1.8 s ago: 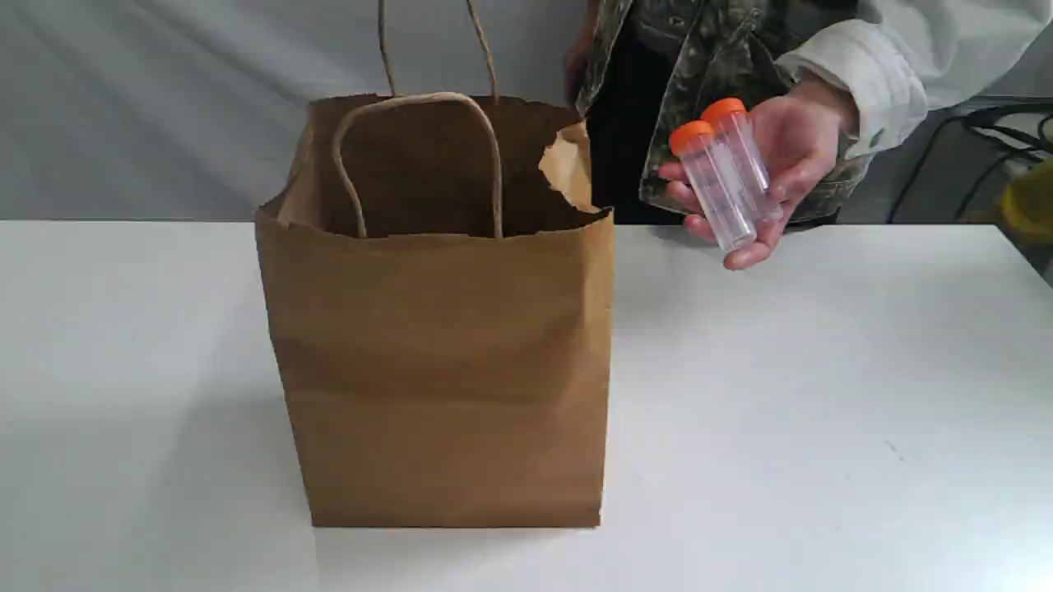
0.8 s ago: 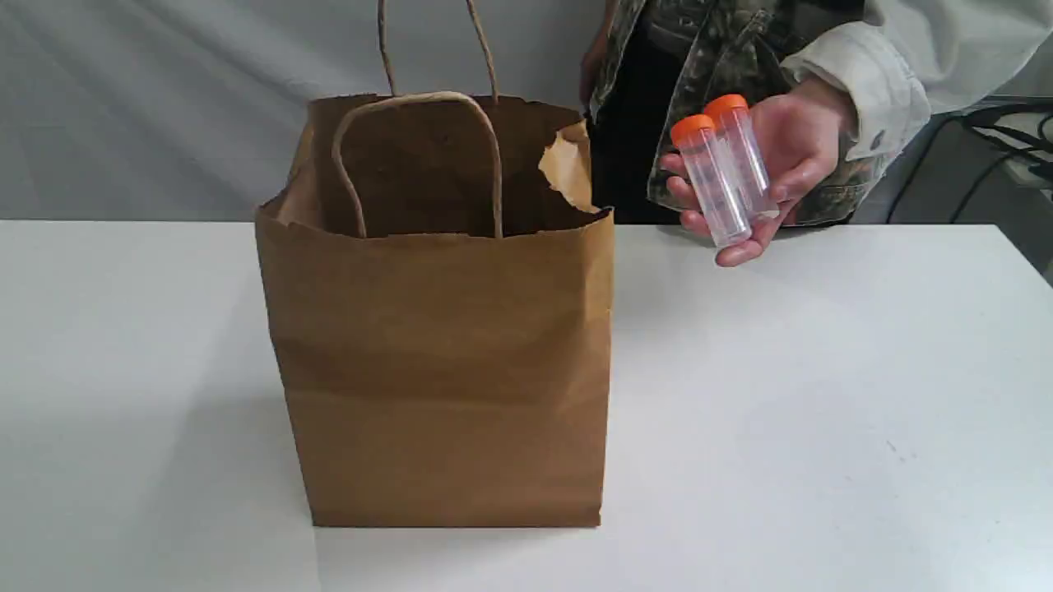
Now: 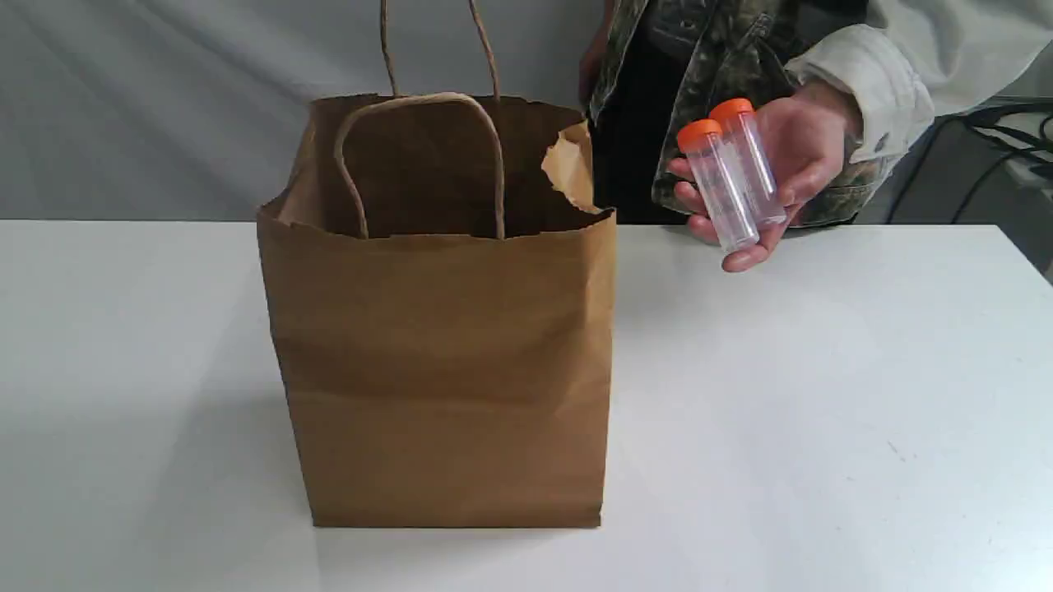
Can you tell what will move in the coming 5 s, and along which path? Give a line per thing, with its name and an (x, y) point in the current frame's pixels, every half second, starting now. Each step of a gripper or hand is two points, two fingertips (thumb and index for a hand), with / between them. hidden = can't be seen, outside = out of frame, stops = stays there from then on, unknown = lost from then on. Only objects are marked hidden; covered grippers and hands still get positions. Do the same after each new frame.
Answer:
right gripper: outside outside outside outside outside outside outside (964, 125)/(974, 140) (757, 95)/(769, 114) (630, 73)/(640, 92) (545, 73)/(556, 92)

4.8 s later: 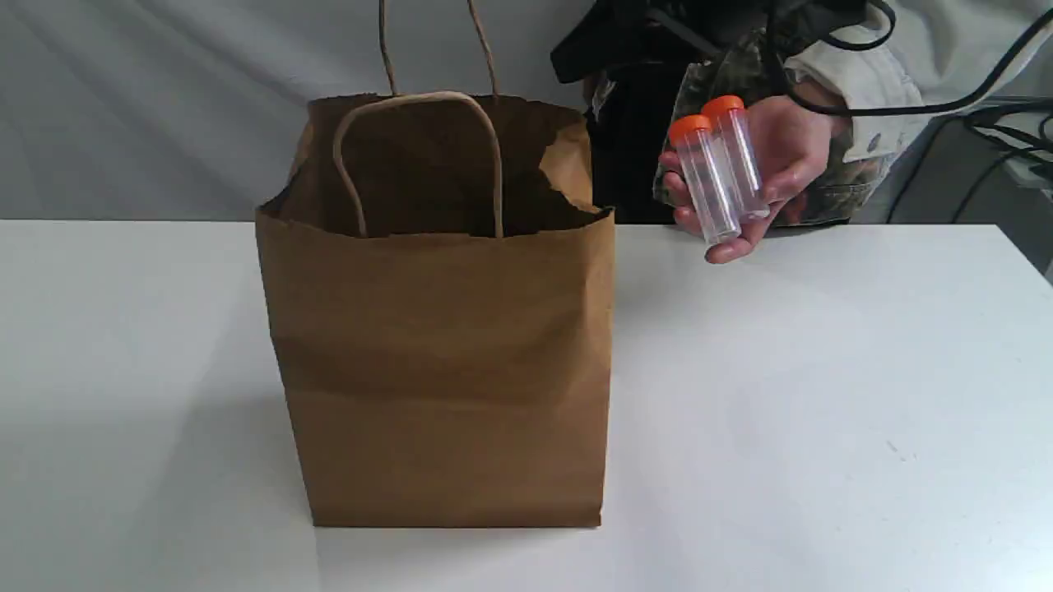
brown paper bag: (436, 321) (442, 317) (448, 314) (441, 322) (435, 329) (429, 337) (435, 325) (439, 335) (430, 367) (388, 350) (388, 308)
clear tube with orange cap: (706, 179) (707, 180) (709, 181) (711, 181) (712, 182) (714, 183) (713, 184) (712, 184) (712, 184) (710, 167) (706, 141)
clear tube with orange cap: (737, 158) (739, 159) (740, 159) (742, 160) (744, 161) (745, 161) (744, 162) (744, 163) (744, 163) (743, 146) (742, 120)
left gripper: outside outside outside outside outside (219, 329)/(197, 307) (295, 223)/(211, 185) (386, 196)/(271, 138) (427, 246)/(360, 162) (383, 145)/(372, 84) (443, 10)/(428, 0)
right gripper: (553, 59)/(563, 79) (532, 95)/(545, 113) (512, 130)/(528, 146) (498, 152)/(518, 167) (485, 175)/(507, 188) (472, 197)/(497, 209) (482, 177)/(509, 189) (489, 180)/(517, 192) (492, 191)/(520, 208) (516, 160)/(545, 190) (579, 140)/(607, 171)
hand on the right: (763, 196)/(708, 258) (766, 196)/(710, 259) (768, 196)/(712, 260) (770, 196)/(714, 260) (772, 196)/(716, 261) (773, 196)/(717, 261) (774, 197)/(718, 262) (776, 197)/(719, 263) (777, 196)/(719, 263) (763, 190)/(710, 235) (684, 136)/(652, 153)

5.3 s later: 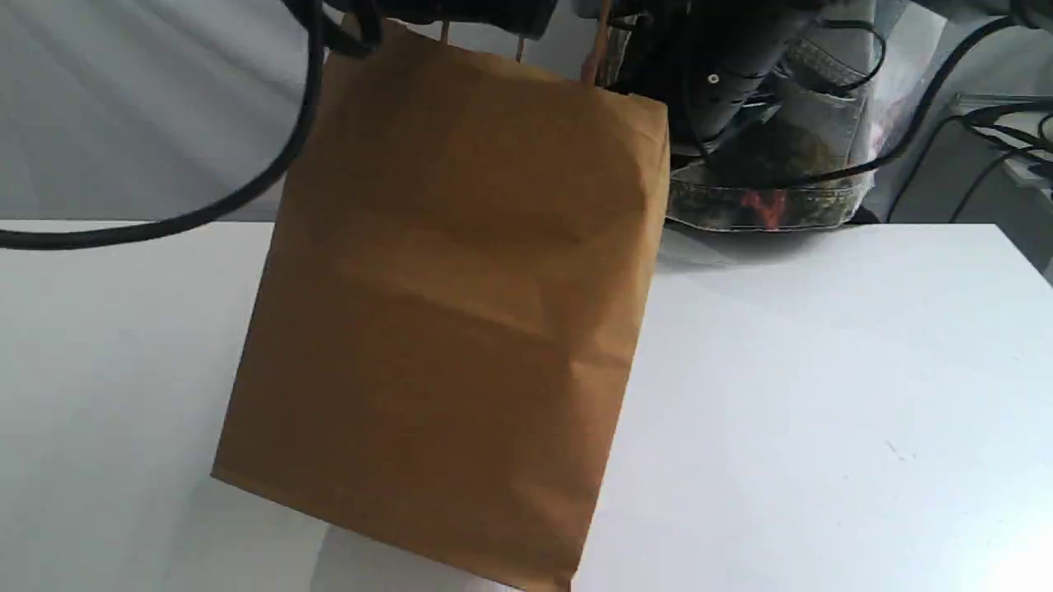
brown paper bag: (448, 301) (445, 299) (452, 283) (465, 258) (438, 288) (444, 312) (426, 355) (407, 397) (397, 422) (391, 437) (388, 444)
left gripper: (540, 20)/(523, 0) (540, 9)/(523, 0) (511, 79)/(493, 51) (464, 202)/(443, 136) (456, 209)/(434, 130) (438, 184)/(449, 120) (431, 165)/(441, 120) (425, 146)/(433, 120) (424, 183)/(416, 162) (427, 236)/(351, 168) outside
right gripper: (625, 140)/(655, 161) (625, 140)/(655, 161) (596, 117)/(626, 140) (546, 80)/(577, 106) (530, 115)/(553, 148) (525, 112)/(551, 141) (563, 78)/(583, 103) (600, 45)/(614, 65) (633, 23)/(645, 41) (647, 24)/(660, 43) outside
hand on the right: (596, 69)/(584, 90) (591, 61)/(573, 80) (618, 94)/(611, 103) (667, 154)/(680, 149) outside (586, 151)/(599, 156) (520, 162)/(534, 169) (454, 173)/(470, 182) (398, 171)/(417, 183) (352, 173)/(372, 185) (319, 170)/(340, 184)

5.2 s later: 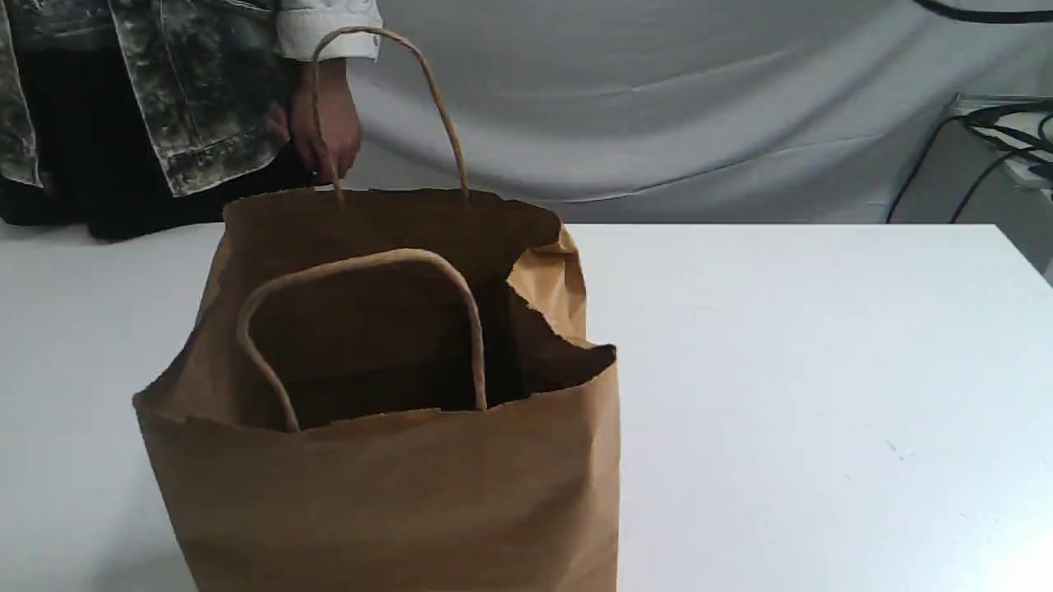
hand on the right: (309, 168)/(331, 181) (267, 153)/(280, 171) (271, 143)/(287, 161) (286, 141)/(305, 157) (288, 153)/(309, 166) (280, 151)/(301, 166) (278, 158)/(298, 173) (280, 155)/(298, 173) (281, 151)/(300, 168) (277, 150)/(295, 168) (266, 151)/(289, 171)

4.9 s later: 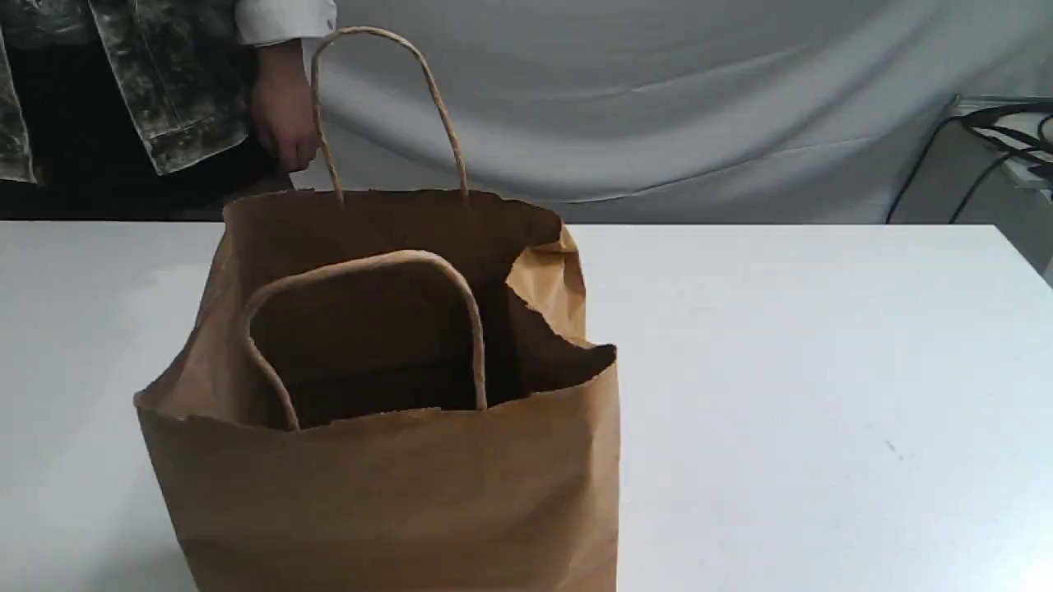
hand on the right: (267, 151)/(290, 171) (264, 152)/(288, 172) (266, 153)/(290, 174) (273, 156)/(299, 171) (289, 166)/(321, 159) stops

